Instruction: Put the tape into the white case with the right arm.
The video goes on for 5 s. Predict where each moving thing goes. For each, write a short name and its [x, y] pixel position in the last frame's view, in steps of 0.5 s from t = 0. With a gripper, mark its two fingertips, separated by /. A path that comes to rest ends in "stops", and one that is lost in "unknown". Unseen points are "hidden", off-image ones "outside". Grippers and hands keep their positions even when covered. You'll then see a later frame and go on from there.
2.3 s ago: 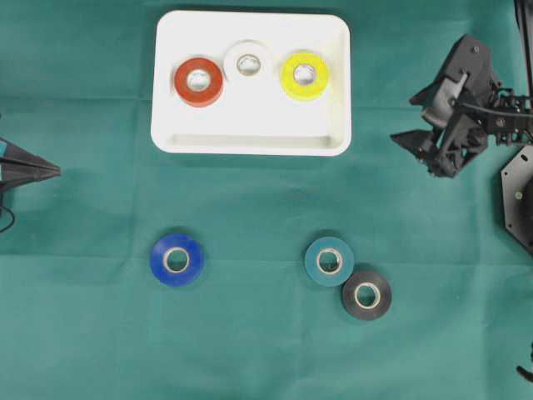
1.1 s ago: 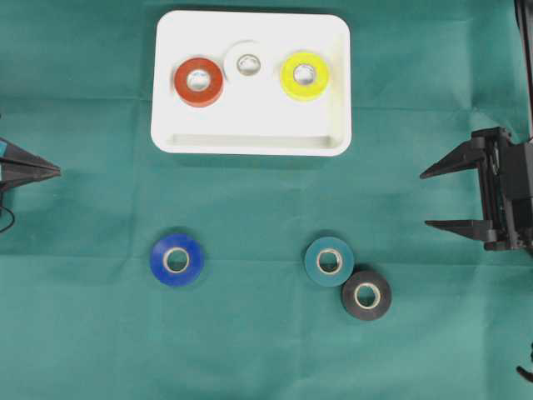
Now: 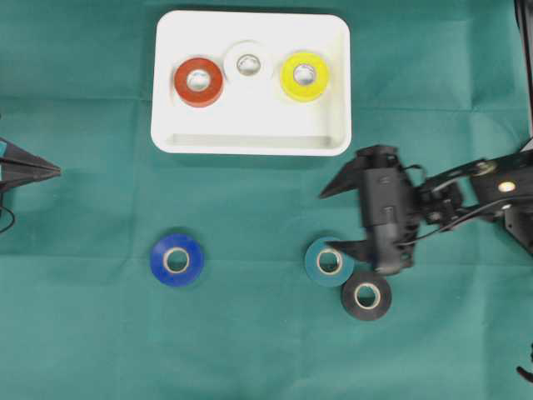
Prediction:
blue tape roll: [177, 260] [177, 260] [177, 260] [177, 260] [177, 260] [177, 260] [175, 252] [172, 248] [169, 235] [174, 202] [181, 155]
right gripper: [320, 197]/[325, 243] [245, 221]/[251, 269] [184, 241]/[188, 290] [168, 248]/[170, 297] [170, 253]/[173, 298] [171, 259]/[175, 294] [171, 261]/[173, 280] [168, 257]/[169, 276] [165, 244]/[166, 263] [170, 211]/[169, 230] [177, 163]/[174, 182]

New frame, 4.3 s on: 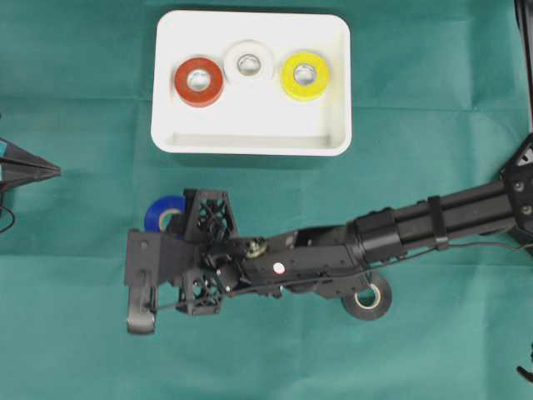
blue tape roll: [172, 222] [179, 174] [186, 127] [192, 112] [195, 117] stops
right gripper: [167, 231]/[167, 250] [174, 183]/[172, 202] [181, 134]/[178, 154] [185, 114]/[179, 139] [208, 109]/[199, 145] [268, 106]/[258, 151] [329, 115]/[321, 161] [361, 130]/[356, 176] [393, 145]/[390, 191] [419, 160]/[419, 205] [417, 174]/[421, 219]

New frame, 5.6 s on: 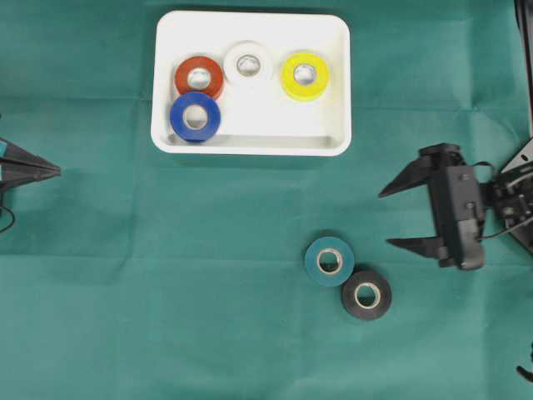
teal tape roll: [329, 262] [329, 262] [329, 262] [329, 262] [327, 261] [320, 259] [301, 256] [282, 254] [273, 218] [264, 144] [261, 132]
right gripper: [379, 196]/[386, 241] [345, 209]/[351, 255] [318, 219]/[322, 265] [314, 217]/[322, 263] [317, 227]/[321, 260] [311, 232]/[315, 254] [293, 229]/[297, 251] [275, 227]/[279, 248] [268, 192]/[271, 212] [267, 118]/[264, 138] [265, 105]/[260, 125]

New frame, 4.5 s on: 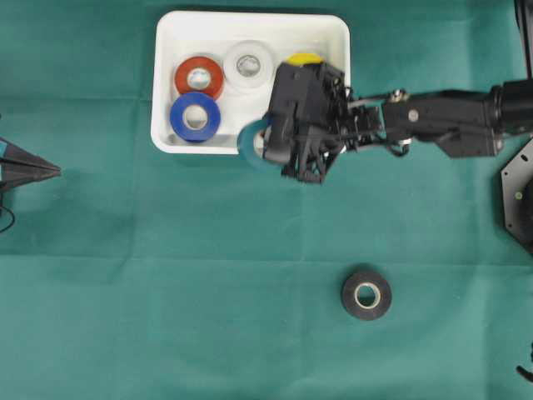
teal tape roll: [264, 144] [261, 132] [252, 112] stops
right gripper: [267, 118]/[264, 138] [265, 105]/[260, 125] [264, 86]/[255, 127] [304, 92]/[294, 135] [354, 100]/[345, 144] [410, 110]/[400, 155] [427, 124]/[420, 169] [423, 161]/[426, 207] [422, 193]/[433, 238] [414, 215]/[430, 260] [382, 238]/[400, 282]

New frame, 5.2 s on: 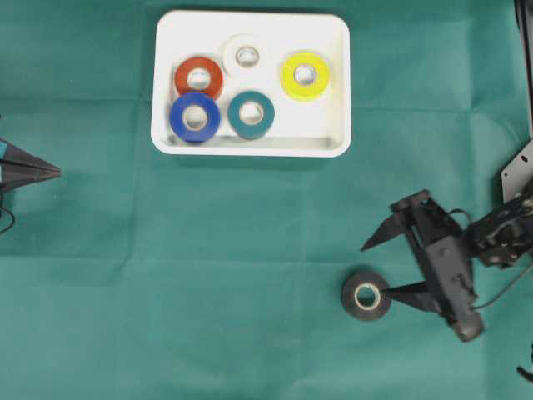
black tape roll: [366, 295] [366, 295] [366, 295] [364, 292] [358, 286] [351, 281] [337, 279] [320, 272] [314, 205] [313, 131] [313, 124]
right gripper: [361, 249]/[381, 292] [344, 255]/[364, 297] [339, 254]/[360, 294] [342, 259]/[358, 290] [344, 261]/[352, 282] [337, 256]/[346, 275] [324, 252]/[334, 272] [308, 245]/[317, 265] [308, 179]/[311, 198] [315, 104]/[311, 123] [315, 98]/[311, 116]

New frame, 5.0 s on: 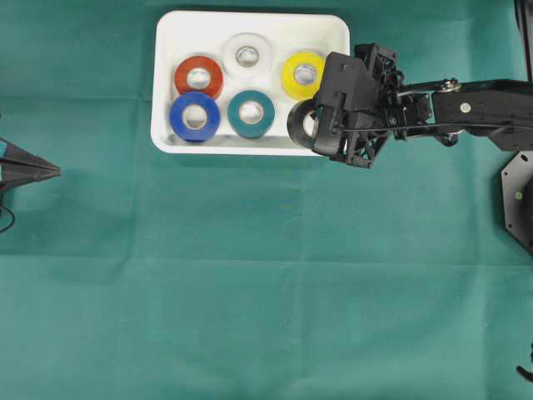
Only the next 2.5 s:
black tape roll: [313, 124] [314, 124] [305, 119] [297, 116] stops
right gripper: [315, 97]/[311, 116] [316, 96]/[312, 116] [324, 91]/[317, 125] [340, 89]/[331, 133] [388, 94]/[378, 139] [432, 100]/[419, 144]

